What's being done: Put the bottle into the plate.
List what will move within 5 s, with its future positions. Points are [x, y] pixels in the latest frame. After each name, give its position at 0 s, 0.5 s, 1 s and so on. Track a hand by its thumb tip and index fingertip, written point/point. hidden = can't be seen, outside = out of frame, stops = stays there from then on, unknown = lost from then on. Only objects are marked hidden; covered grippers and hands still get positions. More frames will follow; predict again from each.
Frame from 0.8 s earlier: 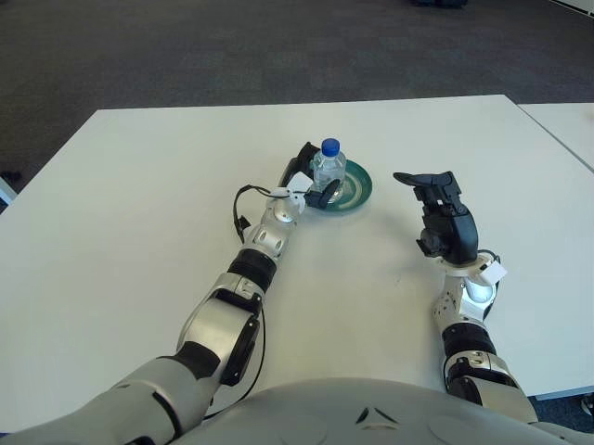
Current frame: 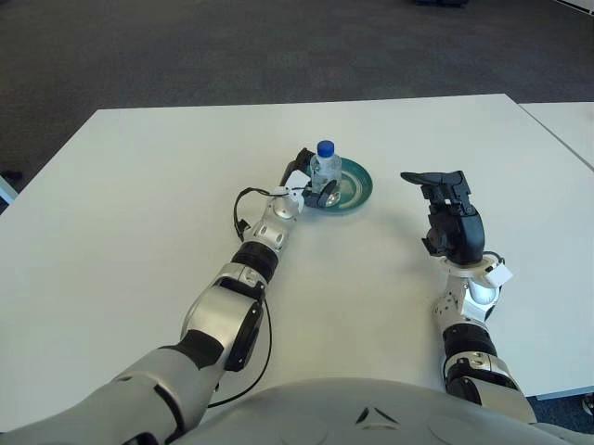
left robot hand: [335, 182]/[320, 157] [341, 184]/[326, 156] [346, 179]/[329, 153] [347, 177]/[327, 149] [347, 173]/[319, 141] [347, 169]/[318, 131] [349, 159]/[320, 121] [343, 159]/[314, 124] [325, 172]/[297, 132] [304, 187]/[278, 141] [283, 202]/[259, 150]
right robot hand: [423, 239]/[401, 174] [427, 243]/[406, 176] [429, 244]/[408, 177] [430, 243]/[409, 177] [427, 244]/[407, 179] [426, 245]/[406, 180] [427, 246]/[407, 180] [428, 242]/[407, 180] [436, 235]/[420, 177] [446, 228]/[438, 174] [455, 221]/[455, 170]

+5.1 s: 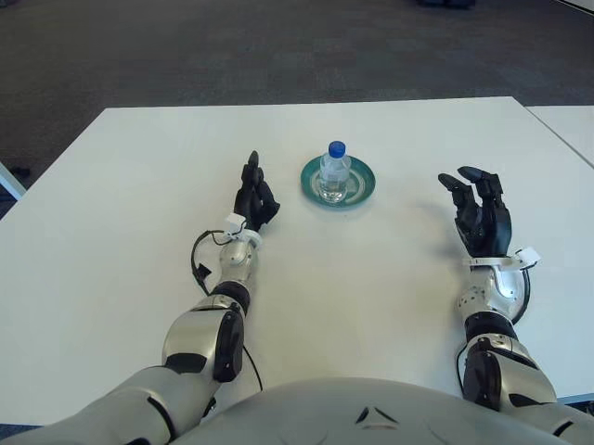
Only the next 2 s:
left robot hand: [278, 205]/[255, 152] [281, 206]/[264, 162] [284, 207]/[272, 172] [287, 209]/[280, 183] [294, 201]/[288, 181]
right robot hand: [457, 220]/[459, 170] [446, 219]/[445, 170] [436, 219]/[431, 170] [426, 219]/[418, 170] [420, 220]/[410, 171]

